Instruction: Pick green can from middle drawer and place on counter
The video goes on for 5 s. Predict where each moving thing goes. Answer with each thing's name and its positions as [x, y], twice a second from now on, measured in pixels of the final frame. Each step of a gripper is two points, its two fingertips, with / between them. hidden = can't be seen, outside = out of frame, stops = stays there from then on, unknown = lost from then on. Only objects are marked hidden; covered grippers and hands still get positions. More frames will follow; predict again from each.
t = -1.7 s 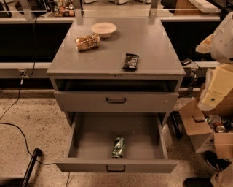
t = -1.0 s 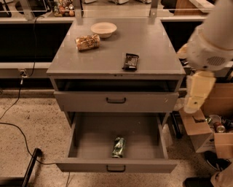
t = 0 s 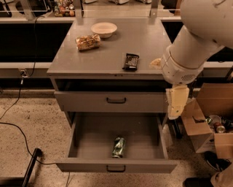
robot gripper: [150, 65]/[172, 118] [133, 88]/[163, 130] [123, 100]/[158, 135] [117, 107]/[155, 136] [111, 114]/[151, 137] [108, 116]/[149, 137] [106, 118]/[146, 136] [104, 121]/[143, 137] [103, 127]/[139, 142] [102, 134]/[136, 146] [103, 139]/[132, 148]

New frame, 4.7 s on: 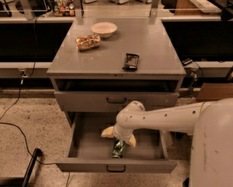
green can: [119, 147] [119, 148] [118, 148] [118, 148] [117, 148] [121, 142] [126, 132] [132, 120] [141, 106] [150, 88] [153, 75]
robot gripper: [101, 136]/[134, 147] [104, 140]/[131, 149] [107, 145]/[128, 151] [109, 148]/[126, 152] [108, 146]/[125, 152] [113, 138]/[128, 146] [117, 127]/[132, 136] [122, 115]/[138, 124] [131, 102]/[148, 111] [138, 84]/[157, 93] [141, 72]/[160, 80]

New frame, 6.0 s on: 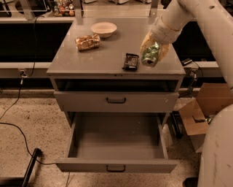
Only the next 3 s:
green can: [151, 54] [149, 59] [147, 60] [145, 60] stops
robot gripper: [141, 53]/[159, 61] [139, 58]/[157, 65] [138, 60]/[156, 66] [135, 59]/[154, 66] [130, 56]/[156, 67] [125, 52]/[162, 68] [128, 47]/[168, 65]

